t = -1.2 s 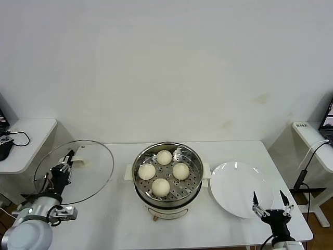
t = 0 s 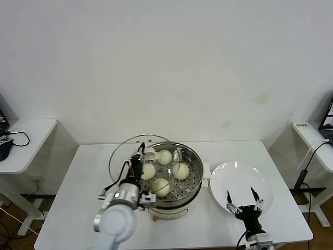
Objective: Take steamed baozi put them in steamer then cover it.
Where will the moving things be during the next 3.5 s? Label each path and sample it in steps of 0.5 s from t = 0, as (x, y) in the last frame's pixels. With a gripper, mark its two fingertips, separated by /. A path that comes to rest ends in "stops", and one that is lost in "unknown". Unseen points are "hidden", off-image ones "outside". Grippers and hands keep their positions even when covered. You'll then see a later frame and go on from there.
glass lid with cream handle: (145, 165) (163, 167) (167, 170) stops
robot's left gripper: (143, 144)/(143, 145) (163, 146)/(163, 148) (167, 150)/(167, 151) (169, 152)/(169, 153) (169, 149)/(170, 156) (164, 149)/(168, 165) (151, 160)/(165, 177) (97, 181)/(125, 186)
robot's right gripper: (253, 189)/(231, 192) (250, 189)/(227, 191) (250, 190)/(228, 192) (248, 190)/(227, 193) (248, 191)/(226, 193) (248, 192)/(226, 195) (251, 194)/(229, 197) (254, 201)/(232, 206)

